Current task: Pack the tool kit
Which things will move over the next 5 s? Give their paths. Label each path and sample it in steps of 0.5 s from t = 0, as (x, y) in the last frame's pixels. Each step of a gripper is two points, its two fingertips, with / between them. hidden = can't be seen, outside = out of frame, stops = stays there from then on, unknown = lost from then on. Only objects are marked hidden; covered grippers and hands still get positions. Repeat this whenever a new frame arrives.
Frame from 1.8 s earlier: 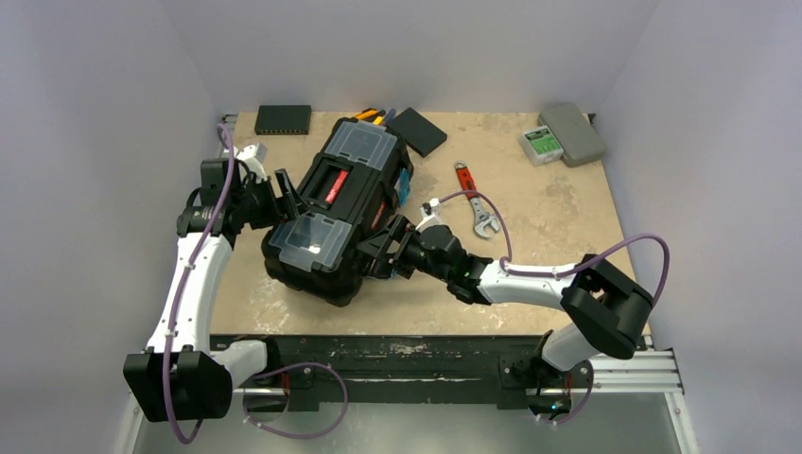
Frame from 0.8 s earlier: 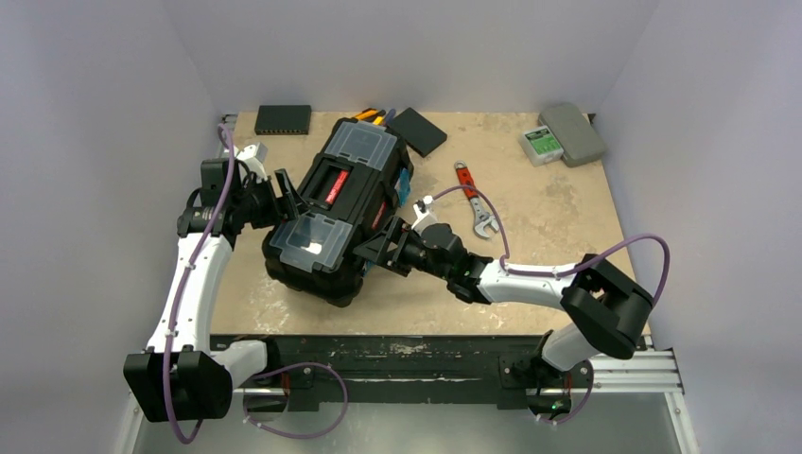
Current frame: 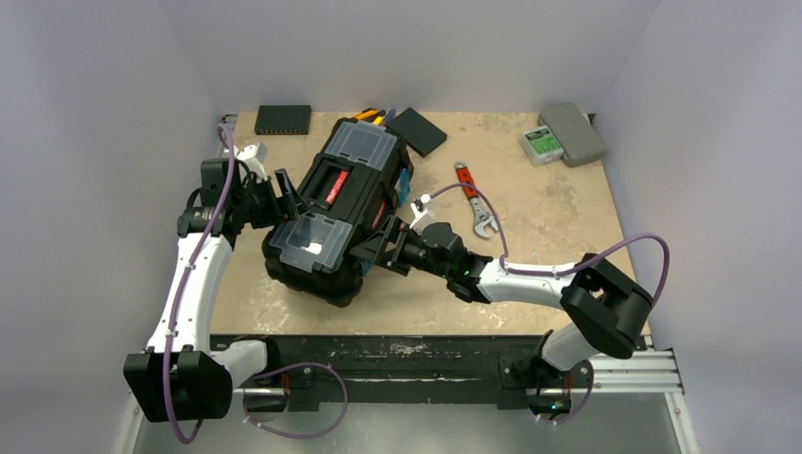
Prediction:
robot's right gripper: (350, 250)/(371, 259) (350, 239)/(365, 244) (355, 241)/(363, 244) (372, 248)/(394, 257) (366, 252)/(387, 263) (372, 263)/(390, 275) (368, 248)/(384, 257) (372, 251)/(382, 256) (365, 251)/(379, 258) stops

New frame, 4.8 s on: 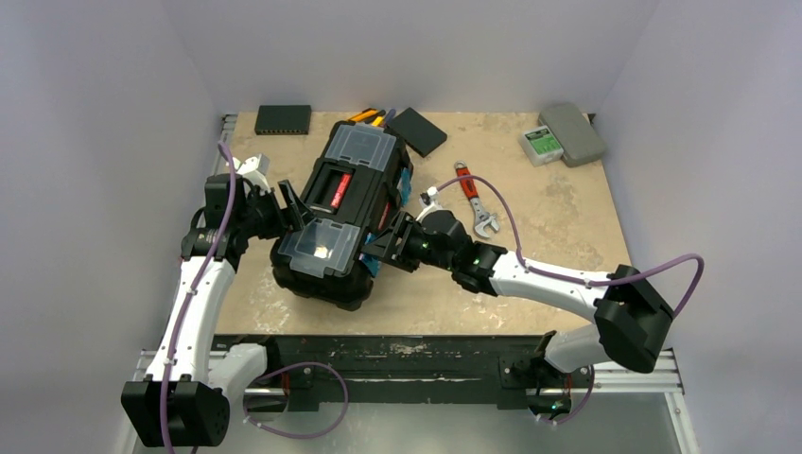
robot's right gripper: (364, 249)/(377, 256) (363, 249)/(377, 256) (359, 250)/(383, 262) (356, 253)/(375, 265) (359, 259)/(381, 272) (361, 262)/(383, 275) (362, 261)/(385, 275) (367, 262)/(388, 274) (367, 259)/(391, 272) (376, 264)/(390, 272) (373, 268)/(384, 276)

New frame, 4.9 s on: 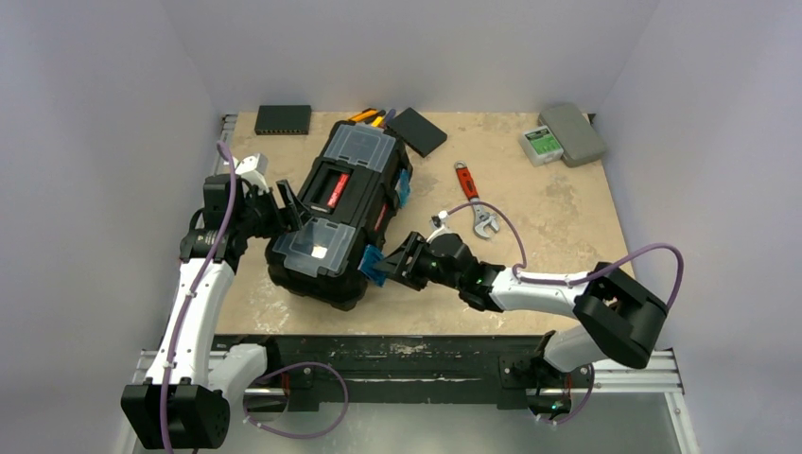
black toolbox with clear lid compartments: (338, 214) (338, 214) (341, 213) (350, 214) stops
robot's left gripper: (290, 224)/(315, 218) (289, 221)/(314, 216) (292, 222)/(318, 216) (305, 224)/(330, 218) (299, 240)/(328, 233) (287, 244)/(317, 235) (279, 241)/(280, 240) (283, 258)/(284, 257) (298, 255)/(299, 255) stops
robot's right gripper: (375, 266)/(386, 274) (370, 269)/(382, 278) (373, 268)/(387, 278) (389, 264)/(405, 275) (396, 261)/(419, 275) (401, 255)/(429, 269) (430, 267)/(432, 268) (414, 273)/(416, 274) (407, 283)/(408, 283) stops

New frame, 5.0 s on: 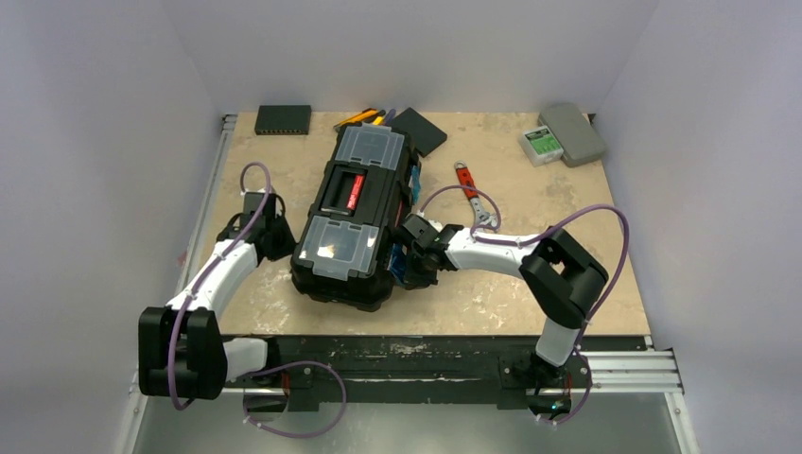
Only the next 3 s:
black toolbox with clear lid compartments: (356, 217) (357, 216) (358, 216) (383, 218) stops
robot's left gripper: (302, 252)/(302, 252) (305, 251)/(306, 250) (304, 259)/(305, 258) (335, 256)/(336, 256) (262, 233)/(296, 215) (259, 241)/(296, 230) (265, 221)/(297, 219)
robot's right gripper: (405, 287)/(407, 287) (404, 287)/(406, 287) (409, 280)/(410, 280) (438, 214)/(439, 214) (473, 210)/(511, 213) (501, 224)/(541, 228) (516, 218)/(552, 225)

